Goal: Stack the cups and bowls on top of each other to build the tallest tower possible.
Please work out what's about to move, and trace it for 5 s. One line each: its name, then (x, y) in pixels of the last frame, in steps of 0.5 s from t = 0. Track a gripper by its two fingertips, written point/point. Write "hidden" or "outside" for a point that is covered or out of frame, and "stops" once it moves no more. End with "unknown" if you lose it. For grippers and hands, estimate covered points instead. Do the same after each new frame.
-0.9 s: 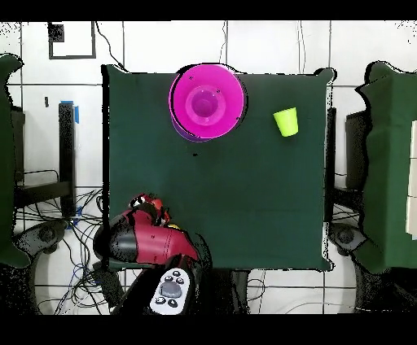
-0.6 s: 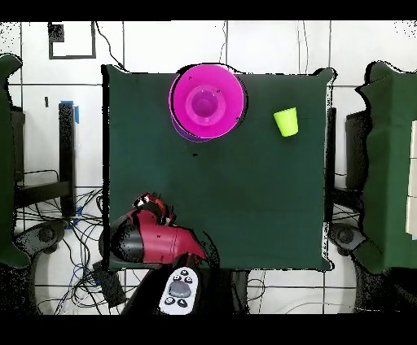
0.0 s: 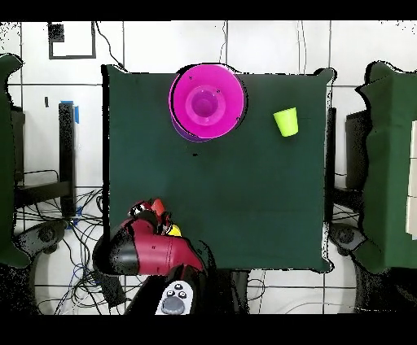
yellow cup: (170, 236) (170, 236) (169, 236) (169, 236) (170, 245) (170, 250) (171, 251) (173, 251) stops
gripper: (155, 202)/(165, 211) (151, 219)/(161, 228) (150, 228)/(160, 236) (151, 234)/(160, 241) (154, 244)/(163, 252) (159, 257)/(168, 265) (158, 260)/(166, 268) (150, 256)/(159, 264) (150, 253)/(159, 262) (156, 256)/(165, 265) (160, 262)/(168, 270)

